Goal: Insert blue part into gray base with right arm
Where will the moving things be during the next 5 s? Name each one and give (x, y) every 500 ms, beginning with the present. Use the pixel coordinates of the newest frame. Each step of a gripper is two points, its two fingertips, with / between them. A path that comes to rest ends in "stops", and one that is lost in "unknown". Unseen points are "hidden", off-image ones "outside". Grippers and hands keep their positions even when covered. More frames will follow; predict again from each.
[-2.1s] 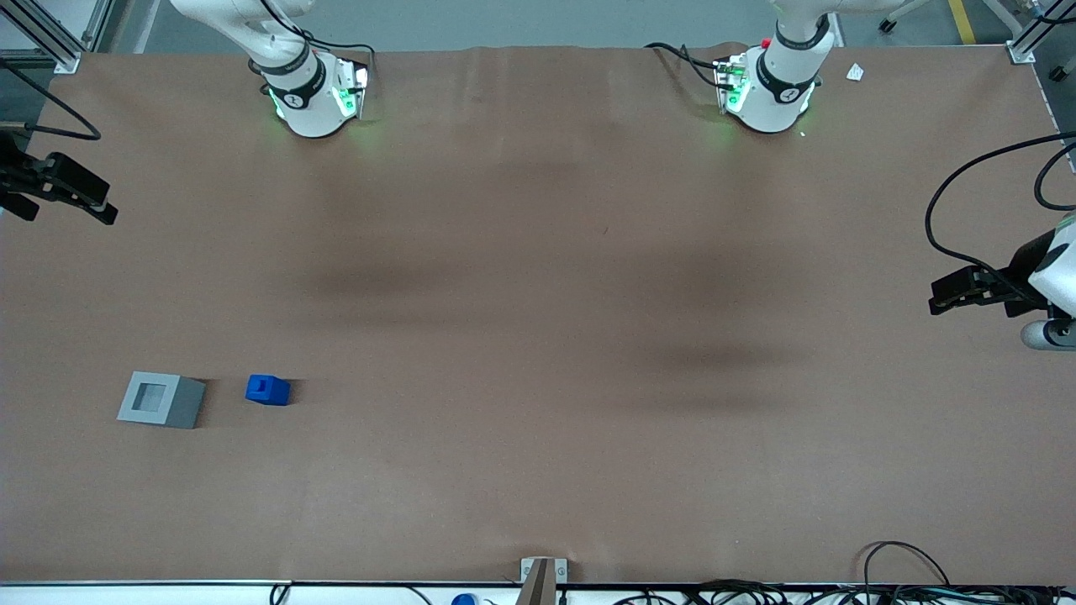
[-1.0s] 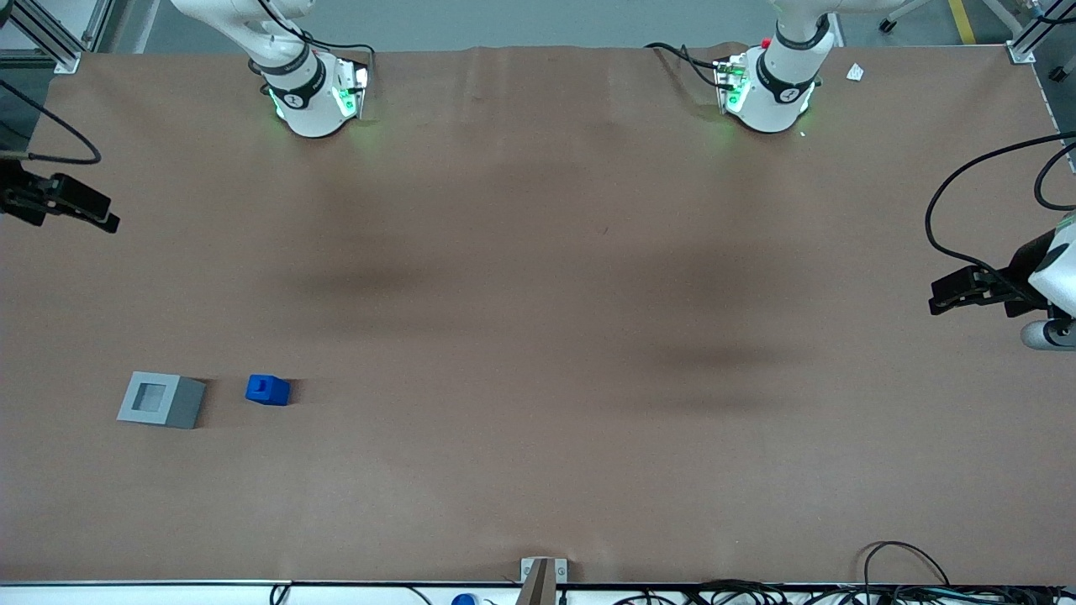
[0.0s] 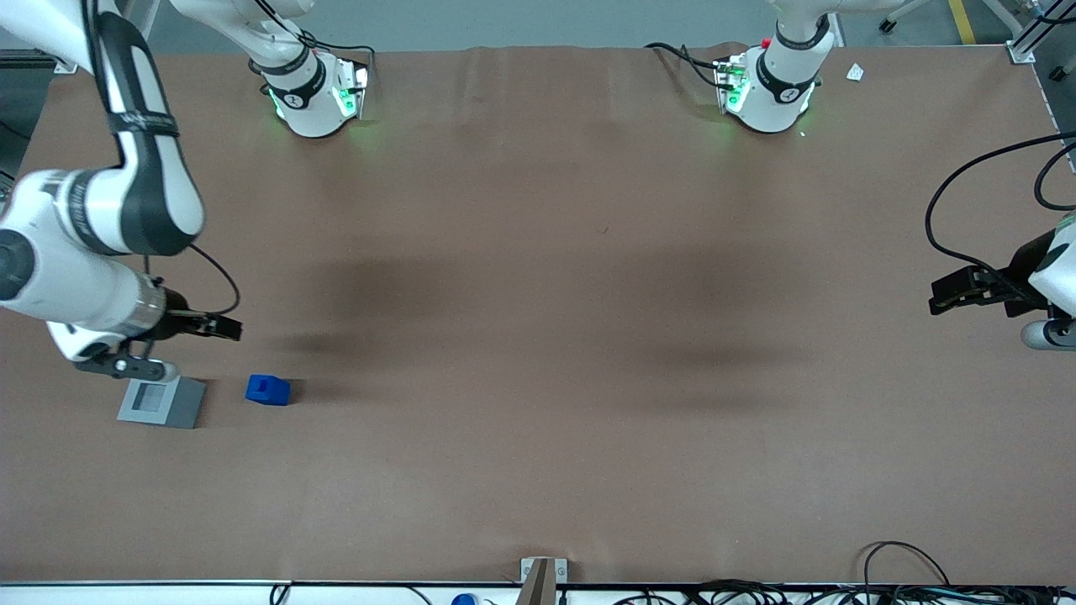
blue block: (267, 390) (267, 390) (267, 390) (267, 390) (267, 390) (267, 390) (267, 390) (265, 390) (249, 391) (167, 389) (152, 386)
gripper: (186, 327)/(236, 334) (223, 361)/(271, 367) (232, 378)/(278, 384) (220, 384)/(265, 386) (227, 385)/(272, 387) (237, 384)/(280, 386) (246, 384)/(278, 385) (251, 385)/(275, 386) (234, 385)/(258, 387) (150, 384)/(175, 386) (136, 380)/(161, 383)

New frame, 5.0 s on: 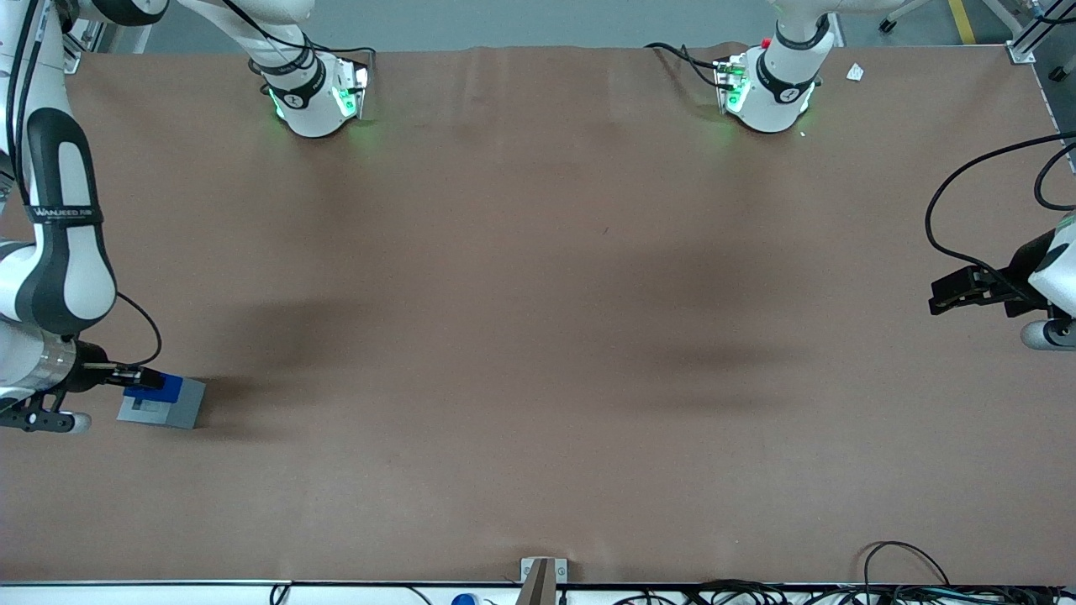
gripper: (138, 381)/(163, 383) (129, 379)/(154, 381) (127, 382)/(152, 383) (121, 389)/(146, 390) (120, 389)/(144, 393) (123, 388)/(147, 392) (124, 388)/(148, 392) (126, 388)/(150, 392) (126, 388)/(150, 392) (111, 388)/(155, 396) (100, 376)/(147, 381)

